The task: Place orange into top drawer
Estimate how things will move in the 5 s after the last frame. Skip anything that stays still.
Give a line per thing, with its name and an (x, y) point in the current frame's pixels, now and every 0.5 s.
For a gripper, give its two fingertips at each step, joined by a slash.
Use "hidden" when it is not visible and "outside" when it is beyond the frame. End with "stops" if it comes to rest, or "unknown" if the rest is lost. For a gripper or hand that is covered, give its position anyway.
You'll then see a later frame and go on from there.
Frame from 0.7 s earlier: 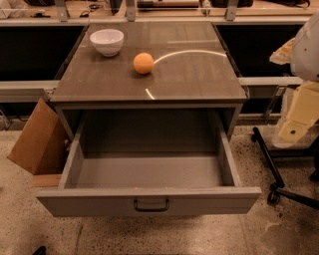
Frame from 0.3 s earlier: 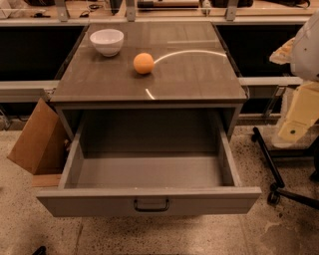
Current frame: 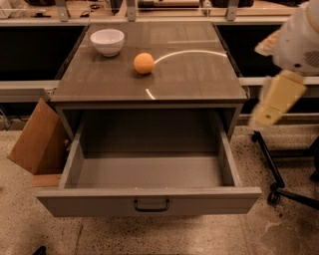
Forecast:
robot gripper: (255, 126)/(256, 50) (210, 99)/(223, 37) (196, 91)/(212, 32) (186, 88)/(202, 34) (173, 86)/(190, 39) (160, 84)/(180, 45) (151, 81)/(174, 46) (142, 78)/(166, 47) (136, 76)/(160, 47) (133, 73)/(149, 51) (132, 69)/(135, 60)

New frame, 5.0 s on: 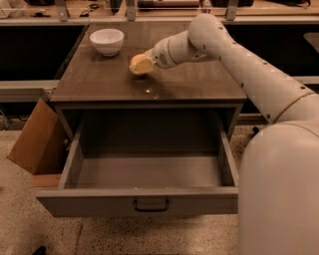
orange: (141, 64) (144, 61) (149, 66) (154, 76) (159, 86) (162, 118) (160, 129) (158, 133) (155, 141) (152, 145) (151, 147)
robot gripper: (132, 69)/(135, 60) (136, 67)/(141, 53) (140, 73)/(147, 56) (145, 84)/(152, 65) (151, 94)/(158, 74) (153, 127)/(161, 106) (151, 137)/(159, 116) (149, 141)/(157, 121) (147, 147)/(155, 129) (144, 152)/(151, 135) (143, 154)/(150, 137)

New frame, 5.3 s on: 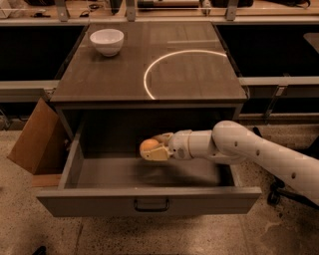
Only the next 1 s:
orange: (150, 148) (151, 153) (152, 157)
robot gripper: (142, 155)/(149, 139) (143, 160)/(158, 135) (144, 164)/(167, 131)

